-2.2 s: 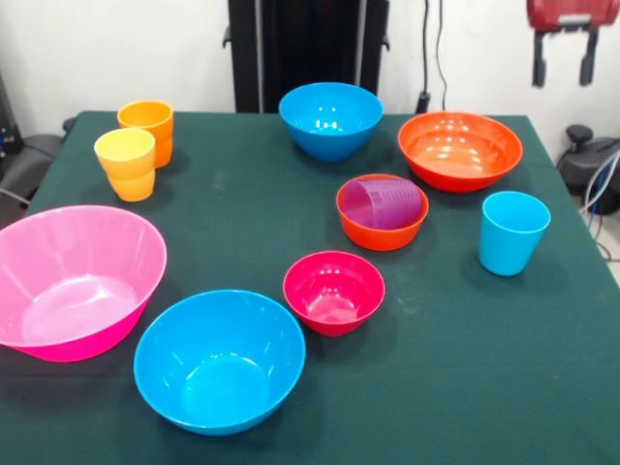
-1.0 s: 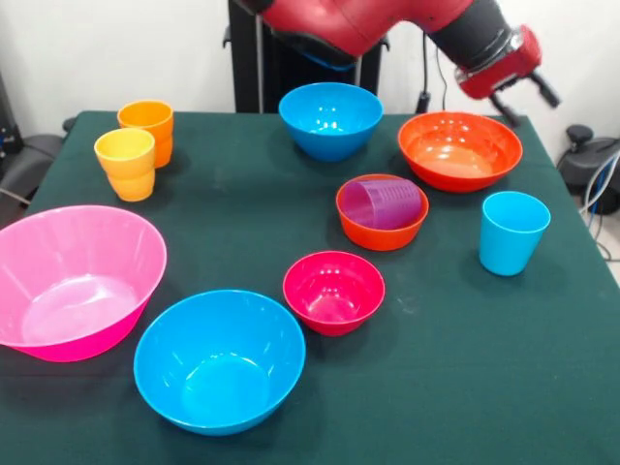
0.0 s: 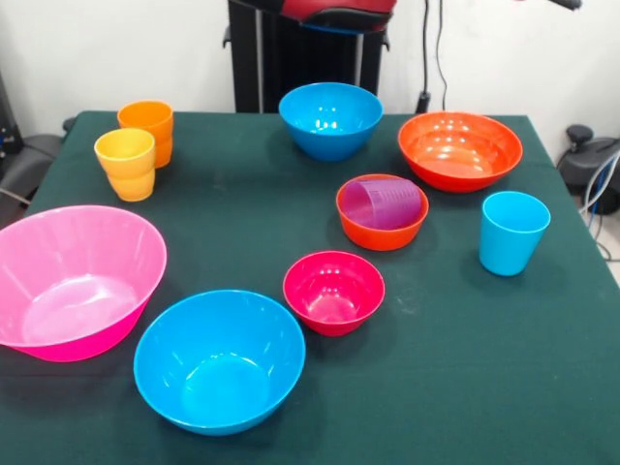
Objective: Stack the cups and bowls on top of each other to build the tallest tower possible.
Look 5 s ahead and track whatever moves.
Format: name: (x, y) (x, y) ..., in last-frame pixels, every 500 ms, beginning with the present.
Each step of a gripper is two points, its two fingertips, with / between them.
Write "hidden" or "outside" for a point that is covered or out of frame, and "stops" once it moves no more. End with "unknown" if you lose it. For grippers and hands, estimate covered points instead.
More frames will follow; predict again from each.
gripper: outside outside outside outside/(455, 8) outside outside outside outside (418, 62)/(388, 59) (420, 116)/(391, 113) (379, 142)/(353, 135)

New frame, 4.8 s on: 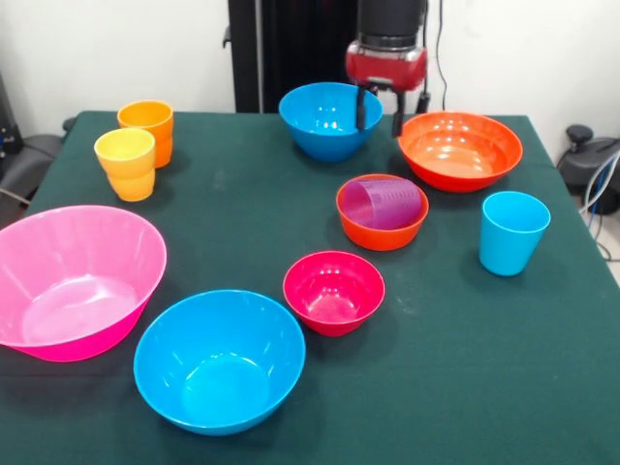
blue bowl: (330, 120) (346, 117) stops
gripper: (394, 135)/(367, 130) (363, 148)/(337, 140) (357, 157)/(332, 149) (367, 160)/(341, 153) (386, 144)/(357, 137) (396, 141)/(365, 134) (408, 181)/(376, 174) (410, 205)/(378, 198) (406, 211)/(373, 204) (400, 208)/(367, 200) (375, 211)/(344, 203)

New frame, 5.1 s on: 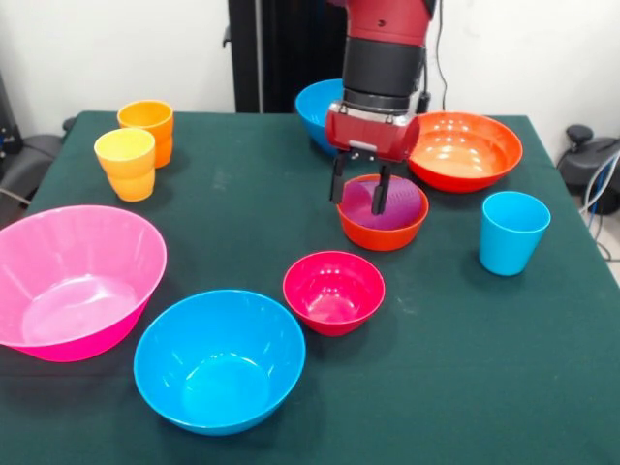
purple cup: (382, 204) (383, 196) (383, 195) (396, 191) (425, 170) (418, 178) (418, 178) (418, 177) (419, 174) stops
small orange bowl: (382, 212) (383, 204) (384, 204) (397, 201) (427, 182) (420, 187) (420, 187) (419, 186) (419, 184) stops
wide orange bowl: (459, 151) (459, 151) (459, 151) (461, 150) (478, 137) stops
gripper: (376, 211)/(345, 203) (367, 219)/(339, 211) (370, 220)/(342, 214) (379, 219)/(352, 215) (422, 184)/(393, 184) (446, 145)/(414, 147) (450, 147)/(418, 148) (423, 171)/(392, 171) (401, 193)/(372, 191) (401, 196)/(373, 195) (407, 193)/(380, 192)

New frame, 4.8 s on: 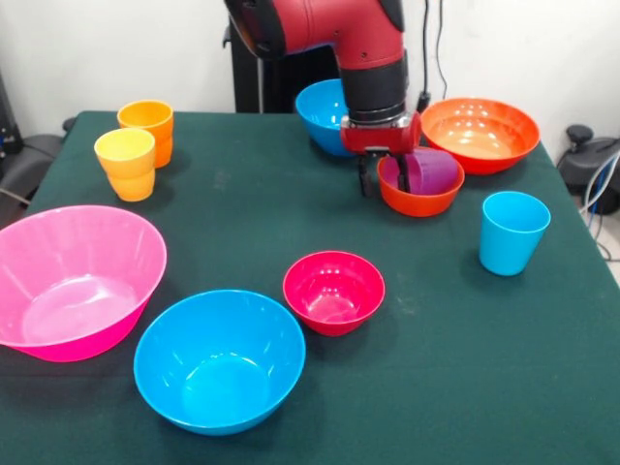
purple cup: (420, 172) (426, 171) (427, 168) (426, 168) (425, 169) (425, 169) (431, 169) (438, 167) (433, 162) (427, 159) (419, 156)
small orange bowl: (420, 182) (426, 180) (426, 179) (426, 178) (426, 178) (426, 178) (431, 179) (436, 180) (431, 177) (427, 176) (420, 174)
gripper: (402, 195)/(375, 194) (413, 191)/(386, 191) (412, 156)/(384, 156) (393, 131)/(362, 131) (398, 127)/(366, 127) (421, 136)/(390, 137) (439, 141)/(409, 143) (448, 145)/(420, 147) (448, 145)/(420, 147) (452, 144)/(424, 147) (461, 144)/(433, 147)

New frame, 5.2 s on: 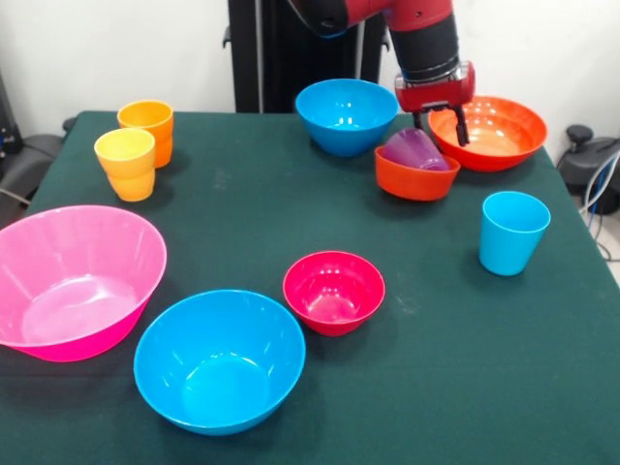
purple cup: (416, 155) (413, 154) (414, 152) (406, 167) (401, 168) (401, 168) (383, 163) (340, 158) (324, 164) (322, 169) (331, 170)
small orange bowl: (417, 172) (414, 171) (414, 169) (405, 182) (405, 184) (405, 184) (400, 181) (357, 179) (340, 187) (334, 191) (340, 192)
gripper: (463, 144)/(435, 147) (468, 144)/(440, 148) (471, 145)/(442, 149) (457, 142)/(427, 147) (437, 124)/(404, 126) (462, 154)/(430, 153) (450, 191)/(420, 189) (400, 194)/(373, 189) (384, 190)/(357, 184) (390, 209)/(363, 204) (395, 209)/(368, 205)

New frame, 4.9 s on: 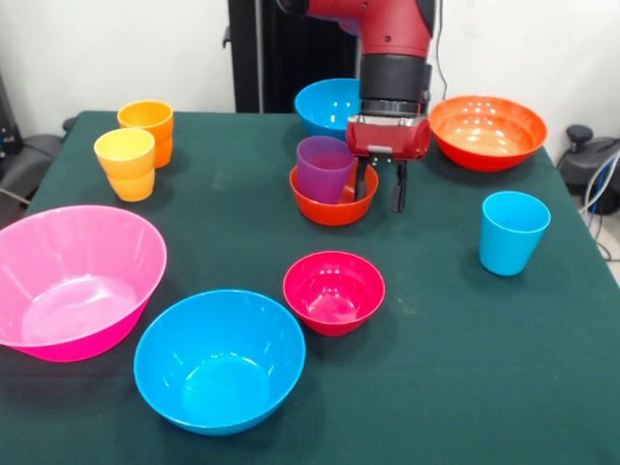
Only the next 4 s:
purple cup: (325, 169) (359, 178) (376, 182) stops
small orange bowl: (334, 191) (363, 195) (378, 198) stops
gripper: (395, 209)/(367, 205) (441, 190)/(413, 187) (461, 117)/(435, 107) (458, 48)/(432, 35) (470, 39)/(442, 28) (472, 52)/(444, 41) (476, 61)/(447, 49) (477, 73)/(449, 61) (487, 88)/(458, 76)

